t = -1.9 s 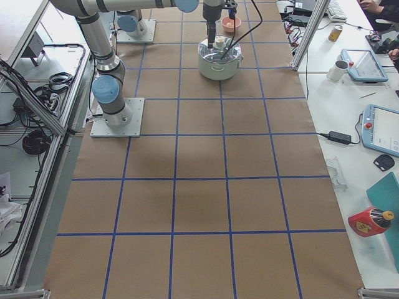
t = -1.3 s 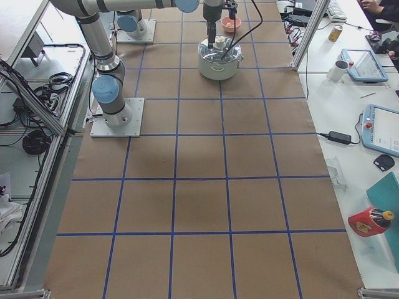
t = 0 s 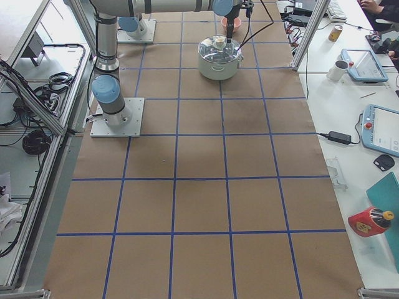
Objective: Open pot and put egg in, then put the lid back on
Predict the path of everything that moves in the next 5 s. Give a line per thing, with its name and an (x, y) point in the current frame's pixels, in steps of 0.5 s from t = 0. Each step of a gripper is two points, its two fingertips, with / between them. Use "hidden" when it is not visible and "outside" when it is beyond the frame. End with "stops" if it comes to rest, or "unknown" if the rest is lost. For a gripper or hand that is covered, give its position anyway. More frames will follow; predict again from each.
glass pot lid: (219, 50) (219, 50) (219, 50) (219, 49) (219, 47) (219, 45) (215, 47) (210, 49) stops
robot's left gripper: outside outside/(214, 3) (230, 1)/(218, 5) (234, 3)/(222, 6) (237, 8)/(225, 11) (239, 10)/(227, 13) (239, 14)/(228, 17) (238, 19)/(228, 21) (237, 20)/(227, 22) (236, 22)/(226, 24) (236, 24)/(226, 25)
robot's right gripper: (230, 32)/(229, 43) (226, 35)/(225, 45) (222, 38)/(221, 48) (221, 40)/(221, 47) (221, 41)/(220, 46) (222, 37)/(221, 42) (219, 36)/(218, 41) (212, 39)/(211, 45) stops

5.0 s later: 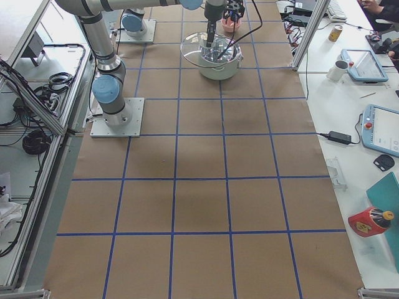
brown egg: (229, 25) (229, 25) (229, 25) (229, 25) (229, 25) (229, 25) hidden hidden hidden (221, 32) (220, 42)
robot's left gripper: (236, 24)/(226, 25) (235, 26)/(225, 26) (235, 27)/(225, 27) (234, 28)/(224, 28) (233, 28)/(225, 29) (232, 26)/(226, 27) (233, 20)/(227, 21) (233, 10)/(226, 11) (232, 14)/(225, 16) (226, 31)/(218, 32) (224, 43)/(216, 43)

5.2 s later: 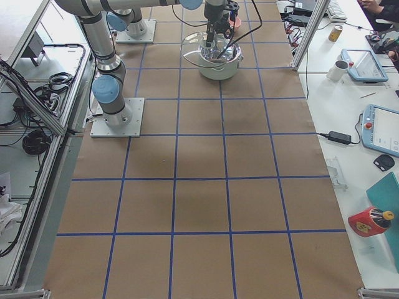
glass pot lid: (208, 49) (208, 49) (208, 49) (211, 48) (217, 47) (221, 43) (220, 44) (218, 46) stops
brown egg: (220, 45) (221, 52) (221, 58) (223, 59) (223, 58) (220, 60) stops
robot's left gripper: (224, 45)/(217, 46) (225, 52)/(218, 52) (227, 51)/(217, 51) (230, 30)/(215, 34) (228, 12)/(216, 20) (222, 2)/(215, 10) outside/(209, 3) stops
robot's right gripper: (209, 40)/(208, 47) (209, 40)/(208, 47) (209, 40)/(208, 47) (210, 40)/(209, 47) (220, 39)/(219, 45) (223, 35)/(223, 40) (221, 36)/(220, 41) (220, 39)/(219, 44) stops

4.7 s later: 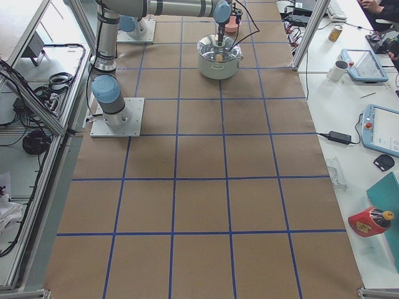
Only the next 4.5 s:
robot's right gripper: (220, 41)/(220, 46) (221, 42)/(221, 47) (221, 42)/(221, 47) (221, 41)/(221, 48) (222, 37)/(221, 47) (220, 30)/(219, 40) (215, 28)/(215, 40) (209, 36)/(209, 49) stops

